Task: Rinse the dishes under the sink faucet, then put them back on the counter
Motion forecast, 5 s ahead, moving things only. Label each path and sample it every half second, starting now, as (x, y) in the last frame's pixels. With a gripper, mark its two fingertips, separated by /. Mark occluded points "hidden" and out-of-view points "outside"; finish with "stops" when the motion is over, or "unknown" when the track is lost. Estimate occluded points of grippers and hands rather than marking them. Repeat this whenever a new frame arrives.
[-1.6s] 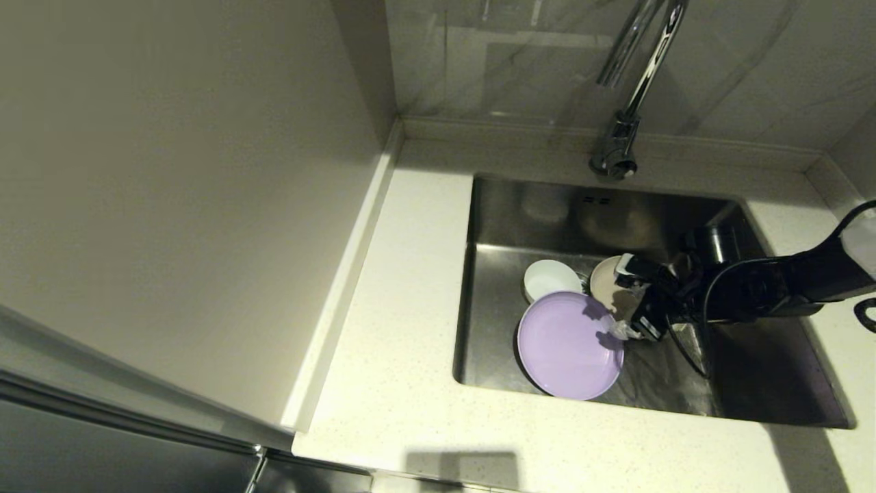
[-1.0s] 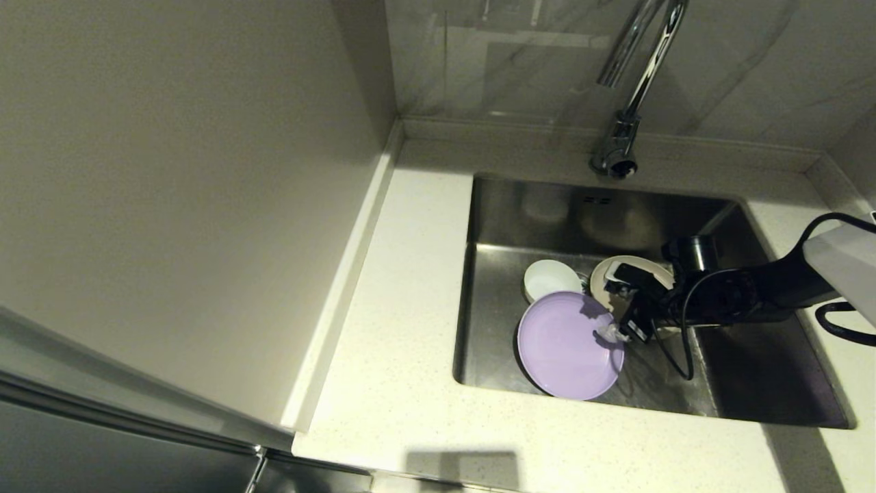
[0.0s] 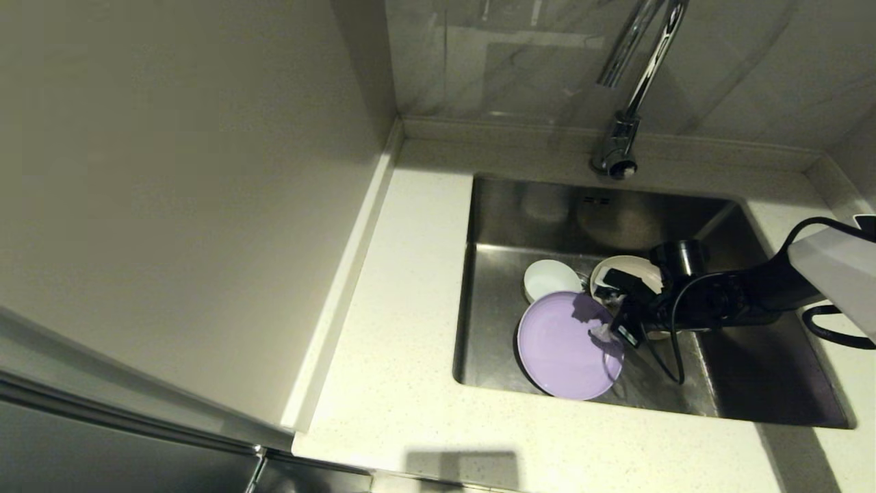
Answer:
purple plate: (569, 345) (581, 340) (593, 336) (605, 332) (620, 340) (628, 345) stops
robot's right gripper: (595, 334)/(609, 310) (602, 322)/(603, 321) (613, 309)/(613, 308) (640, 294)/(640, 293) (674, 279)/(675, 279) (694, 255)/(694, 254) (654, 273)/(657, 268) (591, 295)/(609, 267) (560, 320)/(579, 284) (558, 320)/(578, 281) (547, 325)/(565, 285)

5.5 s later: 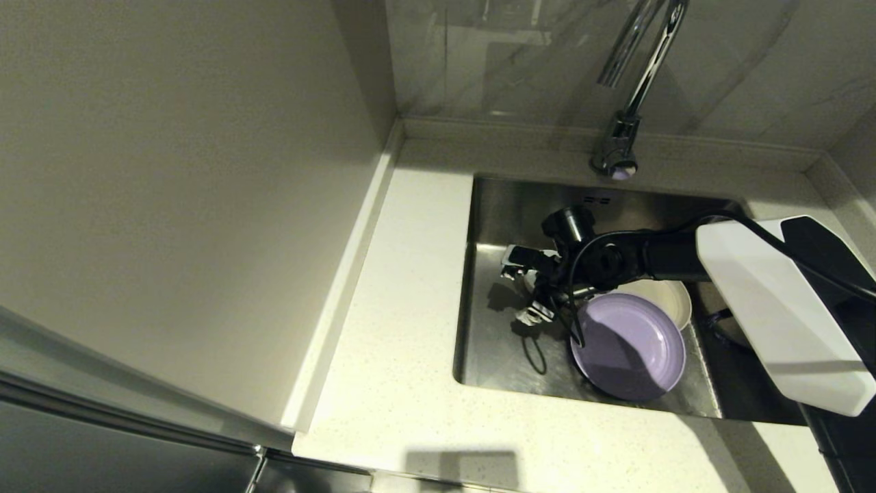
white bowl: (550, 275) (550, 275) (550, 275) (552, 275) (556, 275) (566, 268) (573, 245) (575, 197) (578, 149) (609, 94) (675, 31)
robot's right gripper: (522, 317)/(540, 280) (517, 304)/(539, 269) (528, 305)/(551, 272) (535, 304)/(550, 283) (549, 295)/(549, 294) (561, 283)/(562, 282) (539, 273)/(540, 272) (528, 177)/(528, 178) (579, 83)/(579, 85) (612, 64)/(611, 65) outside

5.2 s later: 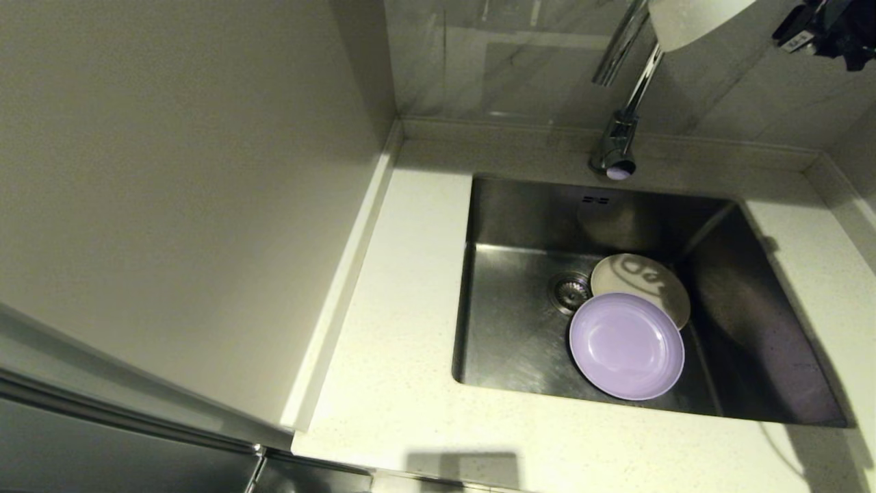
white bowl: (701, 5) (741, 5) (806, 33) (815, 51) (823, 69) (792, 169) (780, 146) (750, 208) (791, 183) (829, 160) (828, 176)
robot's right gripper: outside outside outside (838, 81)/(837, 83) outside (762, 126)/(762, 128) (765, 56)/(764, 59) (720, 166)/(719, 168) (768, 333)/(770, 334) (799, 172)/(801, 171) (828, 227)/(829, 226)

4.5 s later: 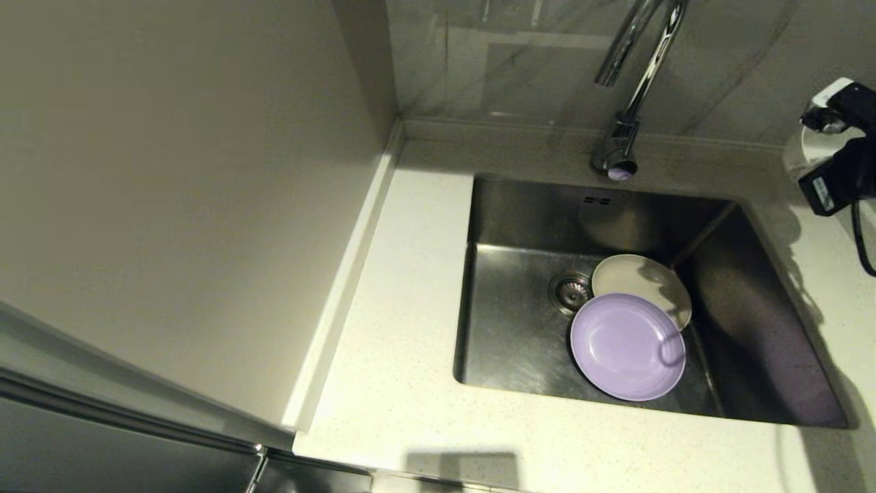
white bowl: (829, 159) (828, 175) (826, 191) (825, 203) (823, 208) (822, 214) stops
robot's right gripper: (798, 179)/(799, 178) (826, 224)/(827, 223) (824, 238)/(825, 237) (803, 235)/(806, 229) (800, 236)/(821, 201) (789, 217)/(828, 171) (786, 319)/(826, 268) (833, 422)/(874, 364) (760, 359)/(803, 314) (691, 342)/(728, 305) (636, 323)/(663, 288)

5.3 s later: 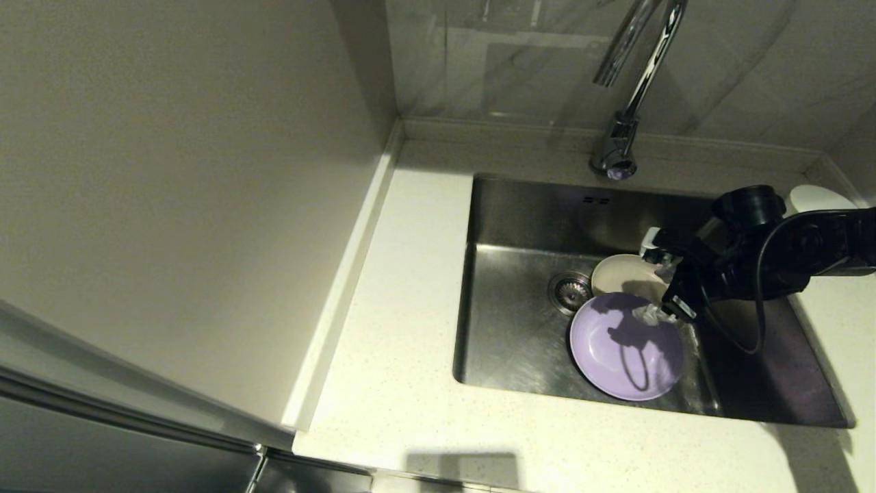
purple plate: (627, 346) (627, 346) (627, 346) (627, 346) (628, 346) (628, 346) (629, 347) (630, 350) (634, 341) (638, 326) (643, 303)
robot's right gripper: (640, 316)/(661, 279) (641, 320)/(657, 283) (638, 329)/(654, 293) (639, 330)/(654, 295) (640, 330)/(655, 295) (640, 326)/(655, 291) (643, 320)/(654, 295) (649, 311)/(650, 310) (654, 301)/(654, 300) (666, 291)/(667, 290) (675, 270)/(676, 269)

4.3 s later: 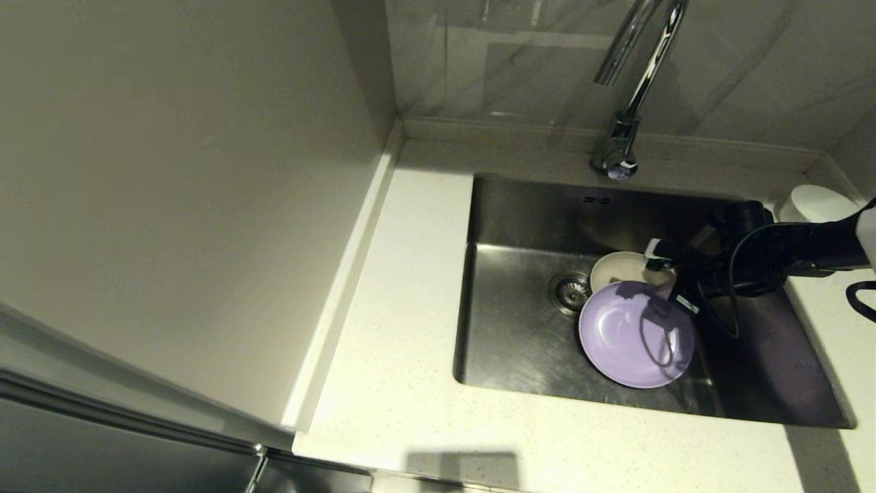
purple plate: (637, 334) (641, 311) (646, 288) (655, 262) (696, 210) (737, 173) (774, 137) (810, 97) (850, 38) (852, 84) (848, 147)
robot's right gripper: (662, 295)/(662, 294) (675, 279)/(675, 278) (680, 258)/(681, 257) (695, 227)/(696, 227) (749, 174)/(750, 173) (798, 142)/(799, 141) (857, 103)/(858, 102) outside outside outside outside

